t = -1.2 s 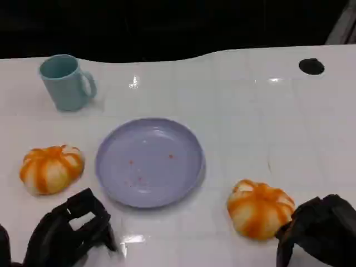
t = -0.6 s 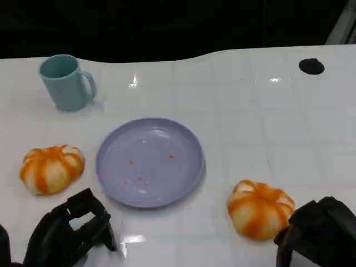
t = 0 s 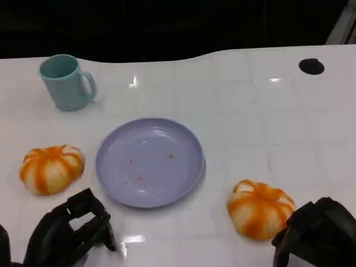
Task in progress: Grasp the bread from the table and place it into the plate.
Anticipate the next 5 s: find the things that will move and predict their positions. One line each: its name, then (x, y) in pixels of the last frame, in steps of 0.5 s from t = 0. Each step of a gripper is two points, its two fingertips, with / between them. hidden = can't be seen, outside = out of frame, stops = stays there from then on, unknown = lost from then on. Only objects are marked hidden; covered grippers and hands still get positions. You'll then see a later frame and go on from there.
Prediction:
orange striped bread roll: (261, 210) (261, 210) (261, 210) (261, 210) (261, 210) (261, 210) (263, 211) (264, 212) (263, 210) (252, 194) (227, 156)
right gripper: (274, 243)/(279, 266) (274, 250)/(253, 227) (264, 249)/(239, 180) (251, 243)/(234, 158) (246, 246)/(229, 163) (247, 248)/(229, 174) (252, 238)/(236, 185) (256, 228)/(244, 196) (259, 218)/(247, 199) (254, 200)/(238, 182) (234, 160)/(215, 144)

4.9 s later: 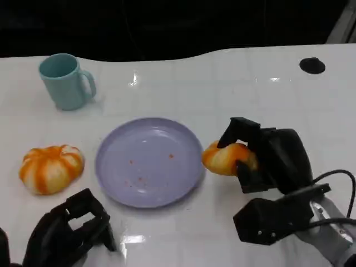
orange striped bread roll: (231, 159) (211, 146) (189, 146) (170, 151) (151, 157) (130, 165) stops
right gripper: (238, 163)/(219, 146) (218, 150)/(199, 133) (196, 150)/(177, 134) (177, 153)/(158, 138) (162, 165)/(146, 136) (153, 188)/(140, 129) (162, 190)/(149, 126) (185, 201)/(172, 132) (217, 220)/(203, 158) (248, 229)/(232, 204) (270, 233)/(252, 239)

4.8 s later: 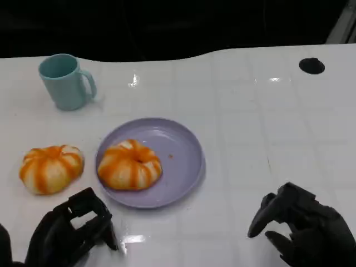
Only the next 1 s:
right gripper: (266, 234)/(250, 235) (277, 231)/(256, 243) (288, 228)/(261, 251)

